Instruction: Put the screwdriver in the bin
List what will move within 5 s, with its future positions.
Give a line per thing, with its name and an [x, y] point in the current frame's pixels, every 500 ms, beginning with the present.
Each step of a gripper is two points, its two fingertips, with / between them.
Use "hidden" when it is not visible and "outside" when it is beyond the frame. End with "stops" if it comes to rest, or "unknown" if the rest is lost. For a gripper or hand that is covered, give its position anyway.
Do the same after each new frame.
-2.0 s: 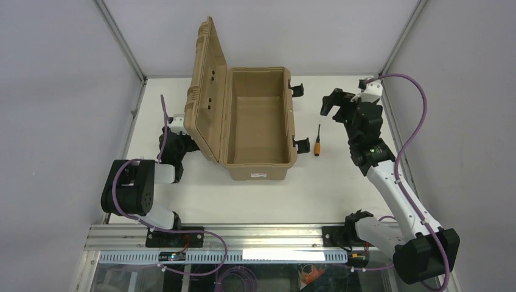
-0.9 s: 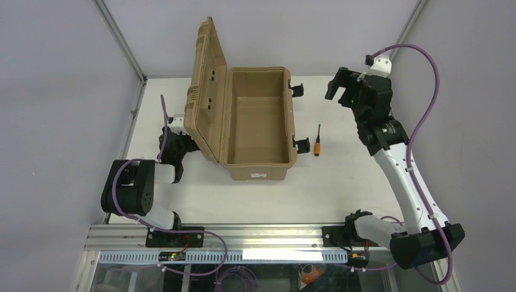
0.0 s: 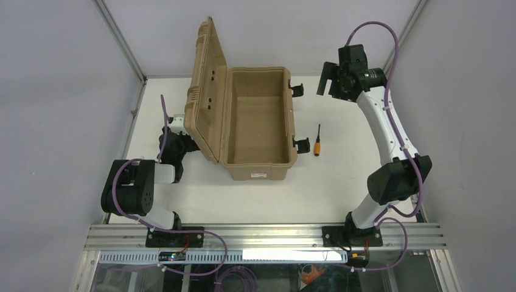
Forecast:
orange-handled screwdriver: [318, 140] [318, 140] [318, 140] [318, 140] [318, 140] [319, 140] [322, 135] [326, 120] [317, 101] [287, 98] [267, 110]
right gripper: [319, 94]/[337, 98] [318, 113]/[343, 120] [314, 130]/[338, 136] [308, 144]/[331, 149] [309, 149]/[325, 152] [314, 149]/[322, 150] [317, 144]/[325, 145] [320, 130]/[328, 132] [312, 114]/[320, 115] [284, 112]/[292, 113] [264, 123]/[272, 123]

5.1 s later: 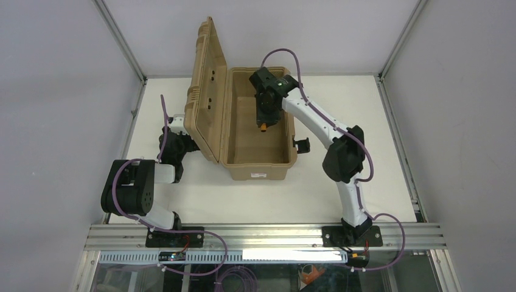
orange-handled screwdriver: [263, 113] [260, 124] [260, 130] stops
right gripper: [260, 125]/[268, 125] [257, 134]/[264, 134] [256, 139]/[264, 139] [256, 141]/[264, 141] [253, 141]/[266, 141] [249, 138]/[269, 138] [247, 126]/[271, 126] [256, 105]/[280, 107] [282, 95]/[302, 98] [314, 97]/[331, 102] [323, 110]/[338, 115]

